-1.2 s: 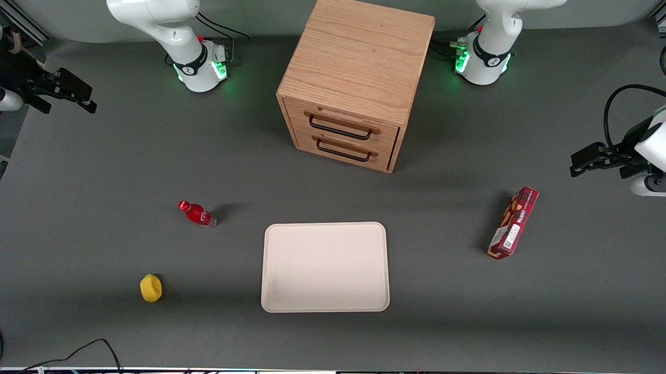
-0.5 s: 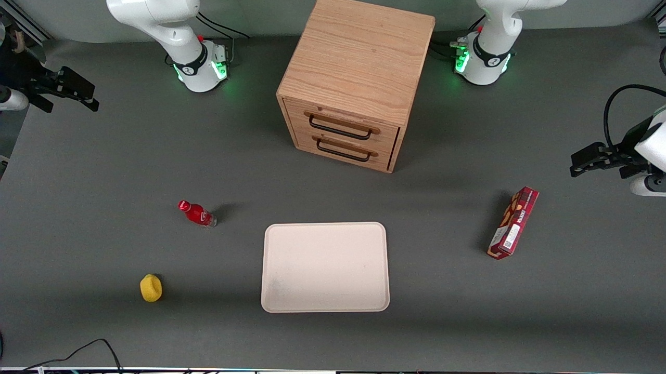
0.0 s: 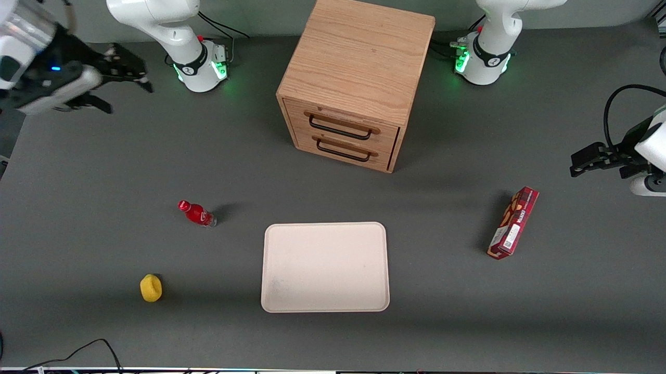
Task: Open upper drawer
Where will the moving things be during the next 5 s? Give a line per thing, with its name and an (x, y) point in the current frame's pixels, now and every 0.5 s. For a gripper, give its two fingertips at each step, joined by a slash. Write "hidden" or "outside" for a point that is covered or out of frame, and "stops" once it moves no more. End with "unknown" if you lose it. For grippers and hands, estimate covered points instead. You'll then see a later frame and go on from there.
wooden upper drawer with black handle: (352, 82) (352, 82) (352, 82) (352, 82) (352, 82) (351, 84) (346, 102) (340, 123) (334, 139) (328, 157) (326, 163)
gripper: (114, 110)/(152, 90) (231, 119)/(250, 85) (298, 142)/(312, 110) (320, 151)/(334, 122) (327, 154)/(341, 126) (330, 158)/(345, 131) (321, 180)/(338, 154) (309, 201)/(327, 176) (300, 219)/(319, 195) (287, 236)/(307, 212) (274, 246)/(294, 221)

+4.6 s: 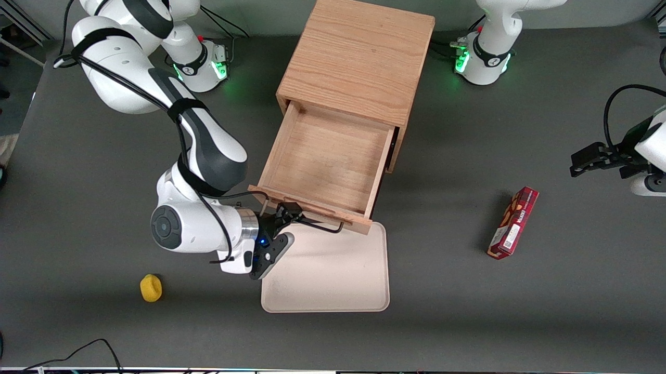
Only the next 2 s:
gripper: (282, 242)/(303, 218) (270, 250)/(291, 223) (224, 217)/(255, 183) (118, 122)/(163, 105) (82, 102)/(122, 99)

